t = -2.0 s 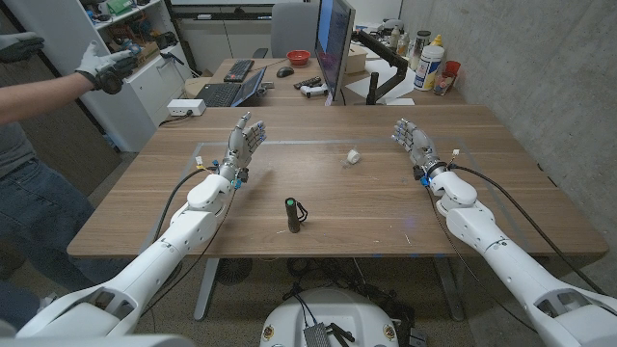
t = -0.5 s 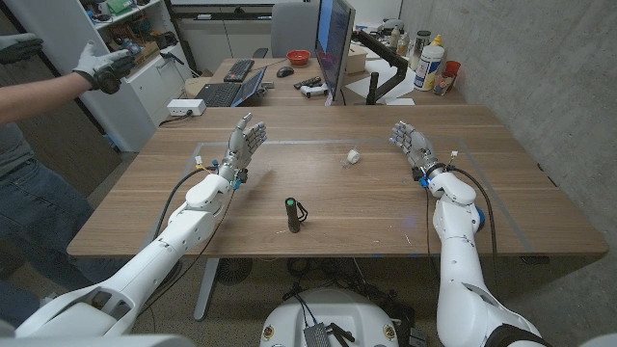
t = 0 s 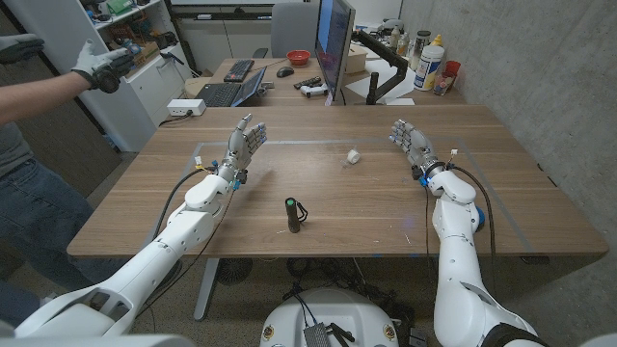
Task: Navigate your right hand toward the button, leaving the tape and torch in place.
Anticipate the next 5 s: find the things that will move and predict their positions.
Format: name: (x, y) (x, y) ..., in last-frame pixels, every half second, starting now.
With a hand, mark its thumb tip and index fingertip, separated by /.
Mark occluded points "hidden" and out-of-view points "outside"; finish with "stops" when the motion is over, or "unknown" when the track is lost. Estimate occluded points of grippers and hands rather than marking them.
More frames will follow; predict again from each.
gloved human hand on the right: (90, 40)/(126, 49) (85, 39)/(122, 46) (81, 38)/(117, 44) (76, 37)/(113, 42) (74, 37)/(112, 41) (70, 36)/(109, 39) (67, 35)/(106, 36) (64, 34)/(103, 33) (61, 34)/(100, 31) (58, 33)/(97, 28) (56, 34)/(95, 27)

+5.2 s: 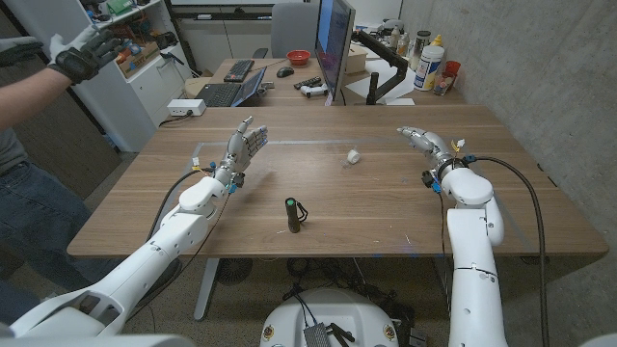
right robot hand: (396, 129)/(402, 129) (398, 133)/(404, 132) (401, 138)/(408, 135) (406, 143)/(414, 140) (413, 150)/(423, 147) (420, 157)/(429, 153) (429, 162)/(436, 159) (437, 169)/(443, 165) (443, 176)/(448, 172) (448, 182)/(453, 178) (447, 184)/(452, 179)
gloved human hand on the right: (56, 35)/(94, 26) (57, 37)/(94, 26) (58, 39)/(94, 28) (61, 43)/(96, 30) (64, 47)/(101, 32) (67, 50)/(105, 34) (71, 52)/(112, 37) (78, 56)/(121, 41) (89, 59)/(127, 45) (99, 62)/(133, 49) (103, 64)/(136, 52)

